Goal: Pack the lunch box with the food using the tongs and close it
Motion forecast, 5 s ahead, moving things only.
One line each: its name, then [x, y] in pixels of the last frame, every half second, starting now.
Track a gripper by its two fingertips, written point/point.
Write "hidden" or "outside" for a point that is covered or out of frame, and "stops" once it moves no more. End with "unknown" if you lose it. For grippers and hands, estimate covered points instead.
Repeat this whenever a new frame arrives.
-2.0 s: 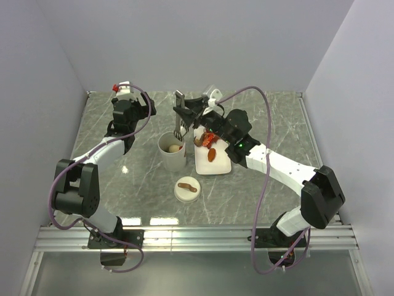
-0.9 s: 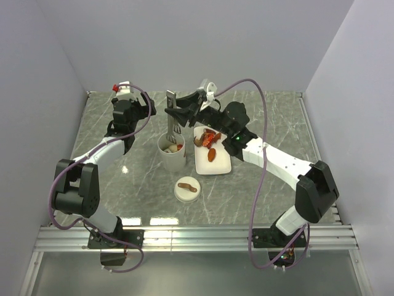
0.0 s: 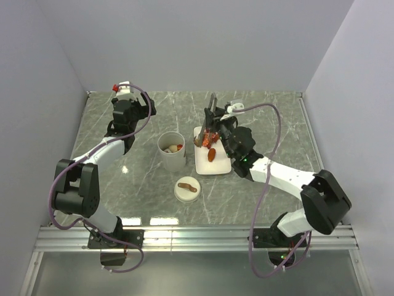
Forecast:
metal tongs: [208, 118] [214, 122] [216, 126] [217, 127] [208, 121] [190, 112] [179, 108] [174, 111] [187, 109] [201, 107] [202, 112]
orange-brown sausage: [211, 155] [211, 155] [211, 154] [213, 154] [205, 149] [189, 139] [180, 133] hidden hidden hidden hidden
robot's right gripper: [206, 108]/[214, 106] [214, 110]/[222, 110] [214, 118]/[222, 118] [215, 118]/[220, 118] [213, 102]/[218, 102] [185, 87]/[190, 85] [170, 99]/[173, 96] [167, 101]/[172, 95] [184, 97]/[190, 93] [198, 94]/[205, 92] [201, 96]/[209, 96]

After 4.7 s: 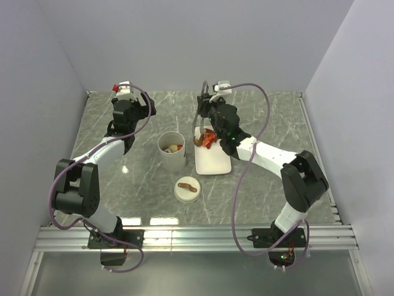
metal tongs: [201, 112] [203, 113] [204, 115] [204, 116] [203, 117] [204, 118] [207, 118] [209, 116] [201, 122] [200, 124] [200, 126]
robot's right gripper: [199, 96]/[206, 95] [204, 97]/[212, 97] [204, 102]/[212, 102] [203, 102]/[211, 102] [204, 102]/[210, 103] [202, 104]/[207, 104] [208, 105]/[212, 105] [207, 107]/[211, 106] [197, 112]/[204, 110] [195, 114]/[203, 112] [199, 117]/[206, 115]

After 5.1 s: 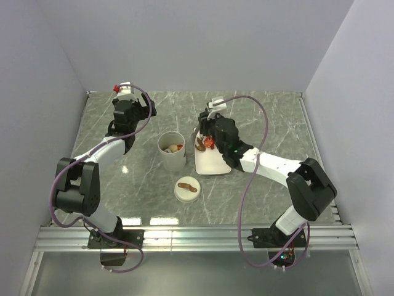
metal tongs: [200, 126] [204, 125] [204, 128] [205, 127] [207, 125] [208, 118] [206, 116] [205, 120] [203, 121] [201, 118] [198, 112]
robot's right gripper: [200, 117]/[207, 115] [203, 113]/[210, 111] [202, 120]/[209, 118] [203, 118]/[210, 115] [205, 114]/[209, 113] [205, 106]/[209, 105] [203, 106]/[207, 104] [202, 110]/[208, 108] [202, 110]/[208, 109] [200, 109]/[204, 108] [204, 107]/[208, 106]

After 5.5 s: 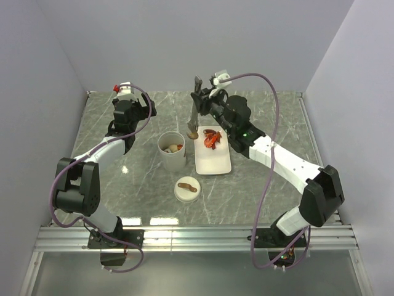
metal tongs: [195, 105] [183, 110] [174, 114] [183, 111] [199, 108] [213, 110] [222, 112] [220, 115] [221, 111] [211, 104] [190, 102]
curved brown food piece: [193, 133] [182, 137] [175, 145] [172, 149] stops
orange-red shrimp: [211, 142] [211, 142] [211, 142] [211, 142] [211, 142] [211, 142] [210, 142] [210, 142] [209, 138] [200, 130] [182, 127]
robot's right gripper: [192, 93]/[196, 91] [174, 100]/[178, 97] [167, 106]/[170, 103] [167, 103]/[170, 100] [197, 98]/[200, 96] [210, 98]/[218, 96] [221, 100]/[228, 99] [219, 104]/[226, 103] [220, 103]/[224, 103] [214, 89]/[219, 88] [186, 93]/[190, 90]

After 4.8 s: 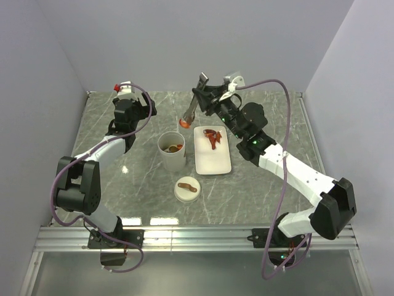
metal tongs: [195, 99] [182, 108] [176, 111] [188, 113] [200, 115] [212, 116] [216, 120] [216, 122] [223, 119] [200, 117] [182, 116]
orange-red shrimp: [185, 123] [176, 133] [175, 145] stops
red-brown chicken drumstick: [212, 142] [212, 142] [212, 142] [212, 142] [212, 142] [212, 142] [213, 142] [214, 142] [219, 138] [194, 137] [175, 137]
robot's right gripper: [194, 88]/[198, 85] [178, 98]/[181, 95] [170, 102]/[175, 96] [176, 100]/[181, 95] [204, 97]/[211, 95] [210, 106]/[217, 104] [214, 110]/[221, 109] [214, 110]/[219, 110] [221, 107]/[226, 107] [200, 100]/[204, 97] [176, 107]/[179, 103]

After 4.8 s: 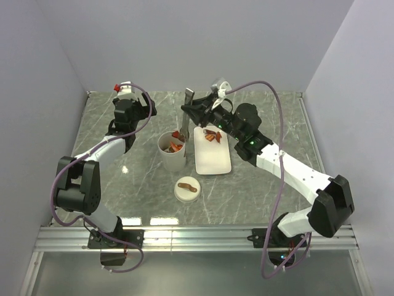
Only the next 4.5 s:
metal tongs: [187, 115] [179, 116] [179, 115] [192, 109] [207, 104] [205, 108] [205, 111] [206, 111] [208, 104] [198, 102]
red-brown chicken drumstick: [179, 136] [173, 139] [172, 144] stops
dark maroon octopus tentacle: [210, 132] [210, 132] [210, 132] [210, 132] [210, 132] [210, 132] [210, 132] [210, 133] [212, 131] [200, 126]
orange striped meat slice: [210, 138] [210, 138] [210, 138] [210, 138] [210, 138] [210, 138] [210, 138] [206, 139] [198, 139] [198, 139]
robot's right gripper: [182, 105]/[185, 102] [172, 108]/[175, 104] [170, 107]/[174, 101] [187, 99]/[192, 95] [201, 96]/[207, 93] [201, 94]/[207, 91] [199, 101]/[204, 98] [200, 101]/[204, 98] [204, 92]/[207, 90] [194, 91]/[198, 87]

